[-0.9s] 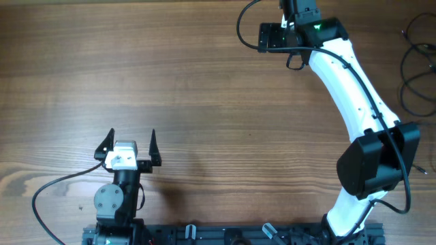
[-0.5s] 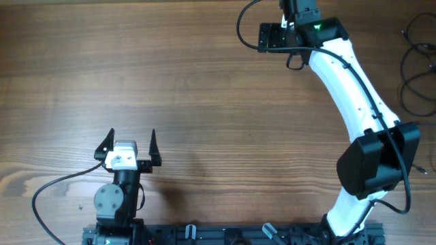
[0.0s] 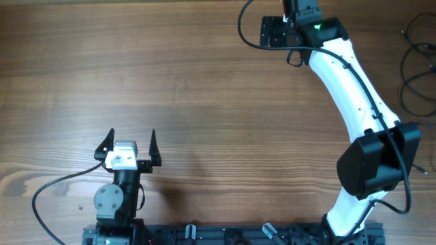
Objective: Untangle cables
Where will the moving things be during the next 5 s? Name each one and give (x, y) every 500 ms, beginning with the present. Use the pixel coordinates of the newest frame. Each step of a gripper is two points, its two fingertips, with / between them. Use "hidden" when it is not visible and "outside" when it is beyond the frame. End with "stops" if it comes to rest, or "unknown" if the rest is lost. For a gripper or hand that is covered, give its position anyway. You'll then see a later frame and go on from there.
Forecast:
robot's right gripper: (266, 30)/(301, 31) (278, 35)/(315, 37) (294, 61)/(332, 64) (308, 106)/(343, 109) (312, 119)/(348, 120) (316, 122)/(353, 122) (316, 123)/(353, 122) (306, 128)/(343, 122) (308, 127)/(346, 122) (314, 126)/(352, 123) (312, 126)/(350, 123)

